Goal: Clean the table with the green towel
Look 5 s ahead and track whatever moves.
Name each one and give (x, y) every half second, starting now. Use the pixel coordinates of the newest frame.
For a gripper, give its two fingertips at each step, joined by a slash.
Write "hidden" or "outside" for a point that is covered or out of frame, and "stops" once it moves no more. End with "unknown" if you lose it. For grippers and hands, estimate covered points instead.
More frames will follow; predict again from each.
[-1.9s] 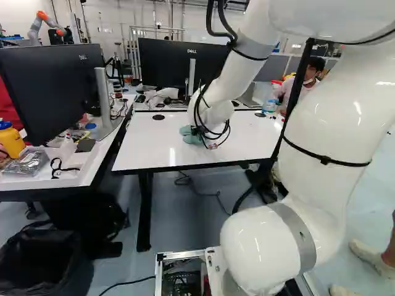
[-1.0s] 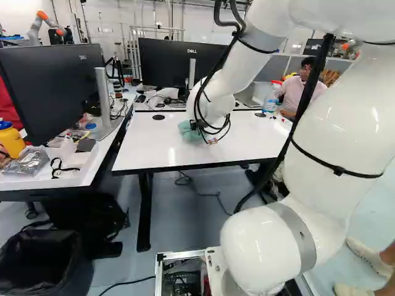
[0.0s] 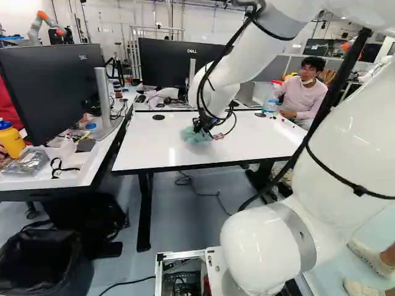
green towel: (196, 135) (199, 140) (201, 142) (203, 138) (209, 131) (217, 124) (226, 116) (234, 111) (242, 107) (248, 108) (253, 111)
robot's right gripper: (196, 135)/(201, 135) (199, 140)/(204, 140) (200, 142)/(205, 142) (202, 140)/(207, 139) (209, 131)/(214, 131) (216, 125)/(221, 125) (224, 116)/(229, 117) (232, 110)/(237, 110) (240, 106)/(244, 107) (247, 108)/(251, 109) (252, 113)/(256, 114)

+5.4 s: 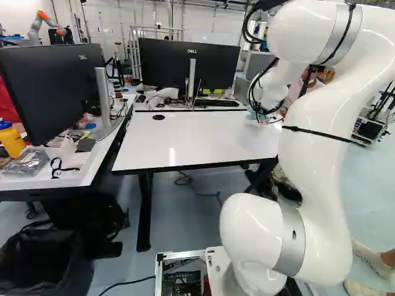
green towel: (257, 113) (257, 118) (257, 119) (256, 122) (256, 125) (255, 126) (255, 126) (254, 124) (253, 122) (257, 122) (259, 125)
robot's right gripper: (257, 113)/(261, 114) (256, 117)/(260, 118) (256, 118)/(260, 119) (255, 121)/(259, 122) (254, 124)/(258, 125) (254, 127)/(258, 128) (254, 127)/(258, 128) (251, 125)/(254, 126) (250, 122)/(254, 123) (257, 123)/(261, 124) (261, 126)/(264, 127)

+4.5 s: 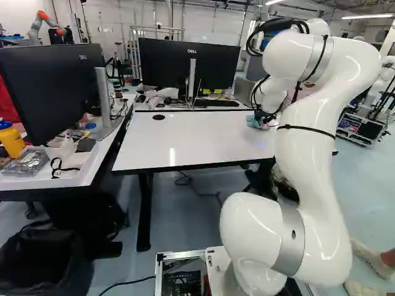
green towel: (257, 122) (259, 125) (258, 127) (251, 126) (248, 123) (249, 121) (254, 122) (257, 124) (257, 123) (257, 125) (256, 127)
robot's right gripper: (257, 123)/(261, 124) (261, 126)/(264, 127) (256, 128)/(260, 129) (249, 127)/(253, 128) (245, 124)/(248, 125) (248, 122)/(252, 123) (254, 124)/(258, 125) (256, 125)/(260, 126) (256, 122)/(260, 123) (255, 125)/(259, 126) (254, 127)/(259, 128)

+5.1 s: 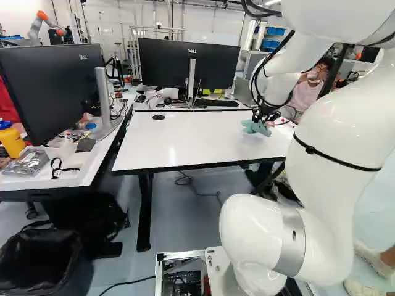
robot's right gripper: (254, 128)/(259, 129) (254, 129)/(259, 130) (254, 126)/(259, 127) (255, 119)/(259, 120) (258, 120)/(262, 121) (259, 121)/(263, 122) (258, 125)/(262, 126) (258, 126)/(262, 127) (257, 129)/(261, 130) stops

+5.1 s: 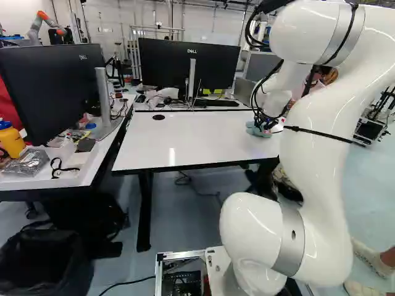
green towel: (259, 129) (256, 126) (254, 124) (259, 126) (257, 127) (253, 127) (249, 124) (252, 123) (256, 125) (259, 127) (260, 124)
robot's right gripper: (257, 130)/(261, 131) (252, 127)/(256, 128) (253, 124)/(257, 125) (259, 127)/(263, 128) (257, 129)/(261, 130) (250, 128)/(254, 128) (246, 124)/(250, 125) (252, 124)/(256, 125) (257, 127)/(261, 128) (258, 127)/(262, 129) (259, 123)/(263, 124)

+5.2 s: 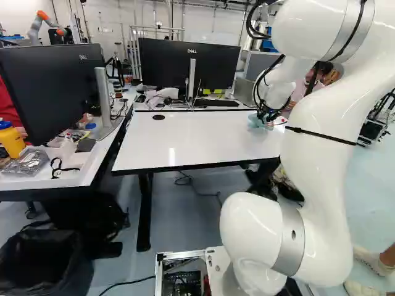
green towel: (260, 122) (259, 124) (258, 128) (258, 129) (252, 122) (244, 113) (235, 110) (225, 108) (219, 110) (217, 118) (216, 123)
robot's right gripper: (259, 122)/(263, 123) (258, 124)/(262, 125) (256, 127)/(261, 128) (256, 129)/(261, 130) (251, 122)/(255, 123) (243, 112)/(247, 113) (234, 110)/(238, 111) (225, 109)/(229, 109) (217, 107)/(221, 107) (216, 107)/(221, 107) (209, 105)/(230, 106)

